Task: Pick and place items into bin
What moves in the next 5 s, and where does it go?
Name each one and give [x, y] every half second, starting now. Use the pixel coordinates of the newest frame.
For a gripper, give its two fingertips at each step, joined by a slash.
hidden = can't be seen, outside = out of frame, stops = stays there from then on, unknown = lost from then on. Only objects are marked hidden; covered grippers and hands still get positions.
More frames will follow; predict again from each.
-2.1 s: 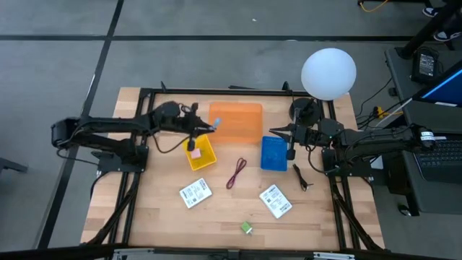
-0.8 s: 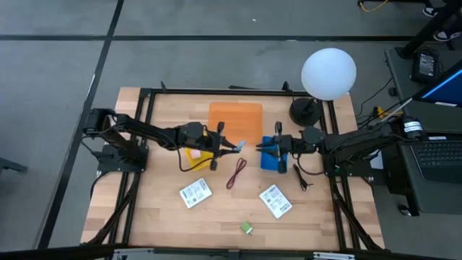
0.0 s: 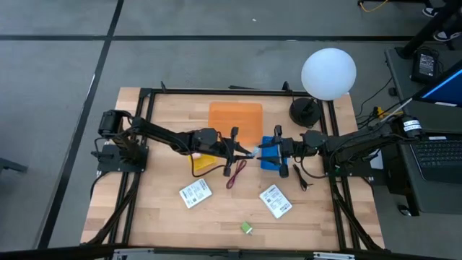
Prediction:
light blue coiled cable: [255, 152] [257, 148] [257, 148] [257, 148] [257, 148] [262, 143] hidden hidden hidden hidden hidden
robot's left gripper: [254, 155]/[253, 156] [255, 151]/[255, 153] [255, 151]/[255, 153] [255, 152]/[254, 153] [246, 150]/[245, 155] [232, 151]/[232, 151] [218, 143]/[218, 143] [217, 138]/[218, 139] stops
robot's right gripper: [257, 158]/[256, 149] [257, 158]/[256, 149] [251, 157]/[250, 148] [250, 152]/[250, 149] [251, 151]/[251, 150] [258, 147]/[258, 146] [266, 141]/[266, 140] [271, 148]/[272, 148] [274, 151]/[275, 151] [273, 153]/[276, 151] [269, 149]/[271, 147]

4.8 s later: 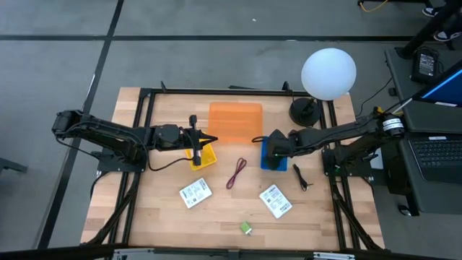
robot's left gripper: [218, 138]/[218, 139] [218, 139]/[218, 139] [217, 156]/[217, 156] [217, 159]/[217, 159] [225, 181]/[224, 181] [237, 182]/[237, 182] [248, 191]/[248, 191] stops
robot's right gripper: [273, 152]/[275, 149] [258, 148]/[260, 145] [263, 165]/[263, 165] [272, 178]/[272, 178] [289, 189]/[289, 189] [290, 198]/[290, 198] [293, 204]/[293, 204] stops

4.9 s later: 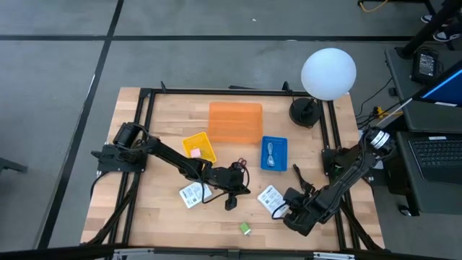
robot's left gripper: [250, 192]/[250, 193] [250, 192]/[250, 193] [249, 189]/[251, 195] [246, 185]/[250, 192] [248, 185]/[252, 191] [248, 186]/[252, 192] [252, 191]/[256, 198] [254, 192]/[259, 197] stops

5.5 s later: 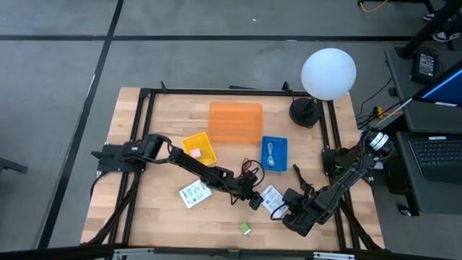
white labelled hard drive: [274, 201] [274, 202] [274, 202] [274, 203] [273, 203] [270, 192] [264, 173] [260, 168] [250, 161] [243, 150] [239, 131]
robot's left gripper: [258, 196]/[263, 201] [259, 197]/[264, 202] [260, 198]/[263, 201] [262, 199]/[262, 200] [263, 198]/[263, 199] [258, 187]/[258, 188] [248, 160]/[248, 161] [245, 159]/[245, 160] [235, 156]/[235, 156] [226, 146]/[226, 146] [226, 131]/[226, 132]
robot's right gripper: [289, 206]/[289, 206] [288, 207]/[288, 207] [287, 207]/[287, 207] [288, 207]/[288, 207] [286, 206]/[286, 206] [287, 198]/[287, 198] [280, 196]/[280, 196] [276, 196]/[276, 196] [275, 198]/[275, 198] [266, 185]/[266, 185] [258, 176]/[258, 176]

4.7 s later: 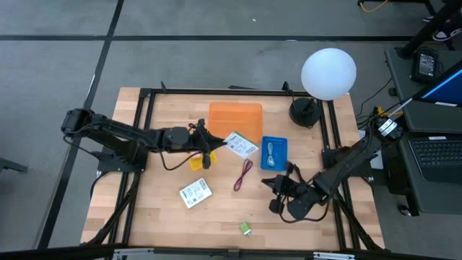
white labelled hard drive: [241, 145] [237, 121] [233, 116] [230, 115] [226, 115] [224, 116] [222, 117] [223, 119] [226, 121] stops
robot's left gripper: [226, 141]/[227, 142] [224, 121]/[224, 122] [221, 113]/[221, 114] [216, 115]/[217, 116] [217, 114]/[217, 114] [217, 113]/[218, 113] [214, 114]/[215, 115] [212, 111]/[215, 113] [217, 106]/[219, 109] [220, 116]/[220, 116] [216, 149]/[216, 149]
robot's right gripper: [262, 181]/[262, 181] [257, 173]/[257, 173] [256, 169]/[256, 169] [254, 165]/[254, 165] [250, 159]/[250, 159] [250, 159]/[250, 159] [251, 159]/[251, 159] [251, 159]/[251, 159] [251, 159]/[251, 159] [251, 159]/[251, 159] [248, 169]/[248, 169]

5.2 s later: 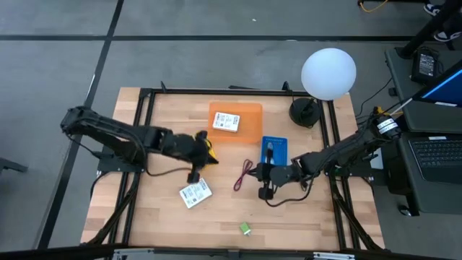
robot's left gripper: [218, 163]/[218, 163] [222, 191]/[222, 191] [215, 191]/[215, 191] [210, 180]/[210, 180] stops
robot's right gripper: [247, 174]/[247, 174] [250, 187]/[250, 187] [256, 199]/[256, 199] [256, 209]/[256, 209] [253, 229]/[253, 229] [253, 232]/[254, 229] [250, 236]/[255, 226] [248, 239]/[254, 226] [242, 236]/[250, 225] [242, 235]/[251, 224] [245, 230]/[253, 220]

